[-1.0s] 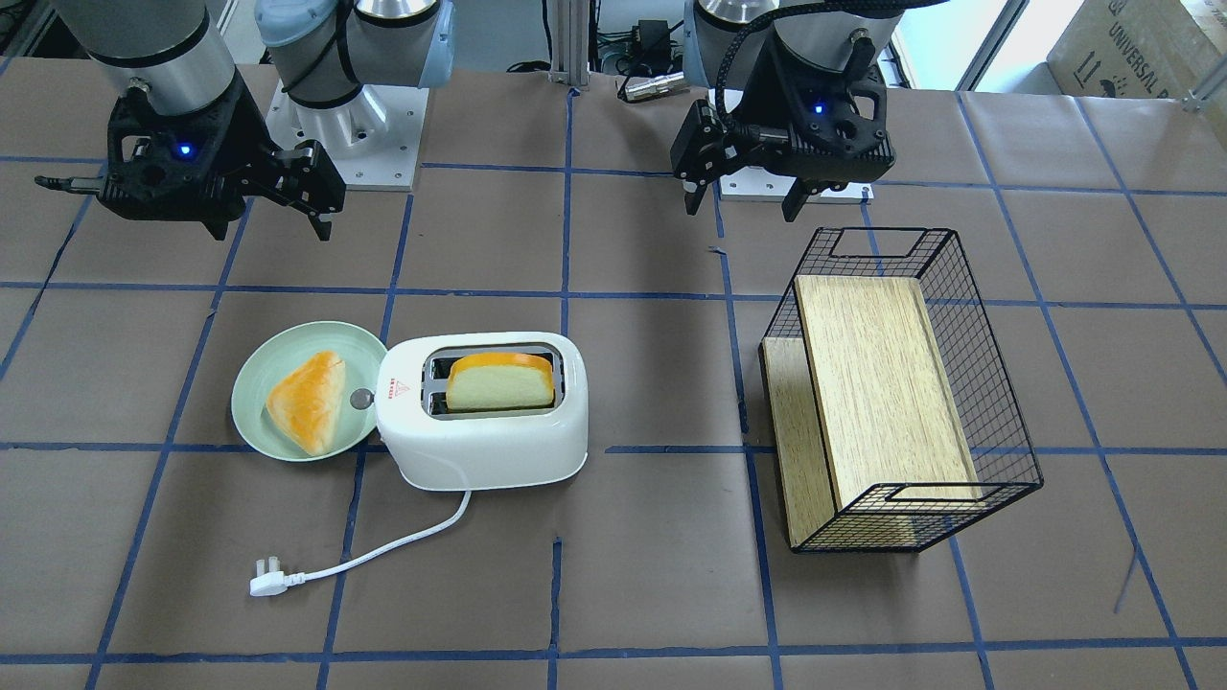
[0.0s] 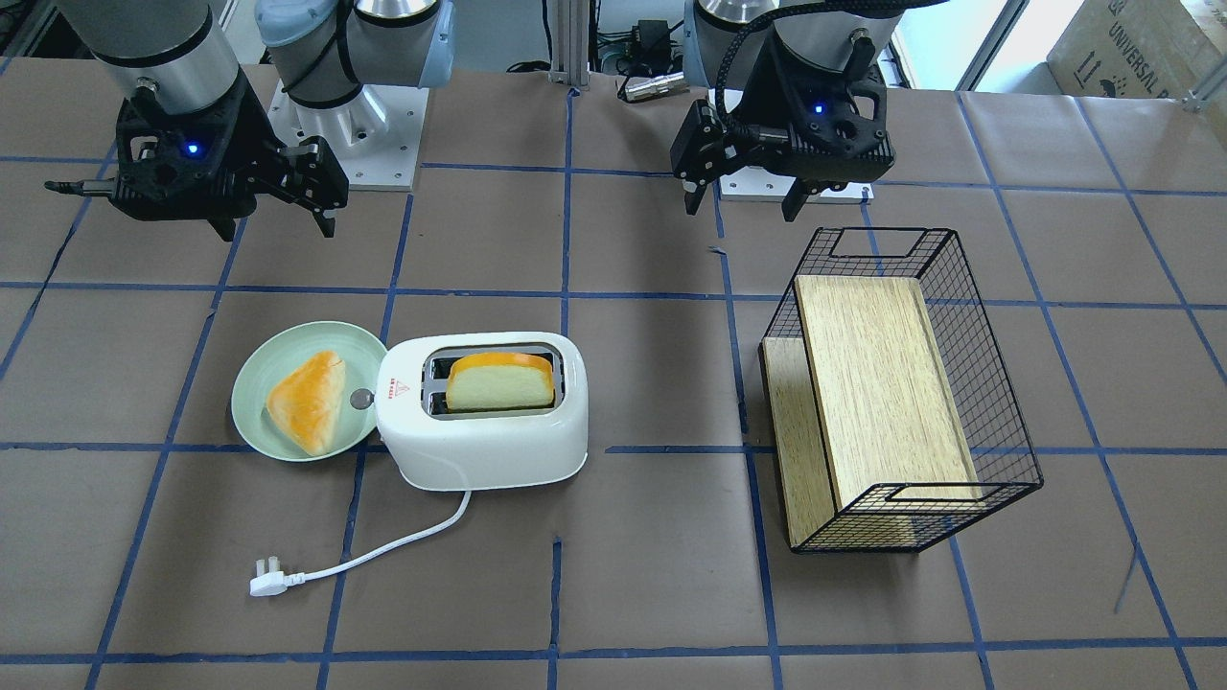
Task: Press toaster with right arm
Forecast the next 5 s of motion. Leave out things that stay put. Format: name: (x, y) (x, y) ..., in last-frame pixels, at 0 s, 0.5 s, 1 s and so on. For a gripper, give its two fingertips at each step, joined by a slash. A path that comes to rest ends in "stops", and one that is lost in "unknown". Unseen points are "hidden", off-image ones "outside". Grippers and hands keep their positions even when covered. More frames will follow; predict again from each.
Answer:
left gripper: (228, 240)/(330, 236) (266, 294)/(333, 284) (303, 348)/(336, 332) (330, 382)/(343, 366) (347, 393)/(354, 385) (356, 403)/(360, 397) (359, 411)/(363, 406) (361, 418)/(364, 412) (362, 421)/(366, 416) (344, 406)/(353, 389) (306, 369)/(351, 321)

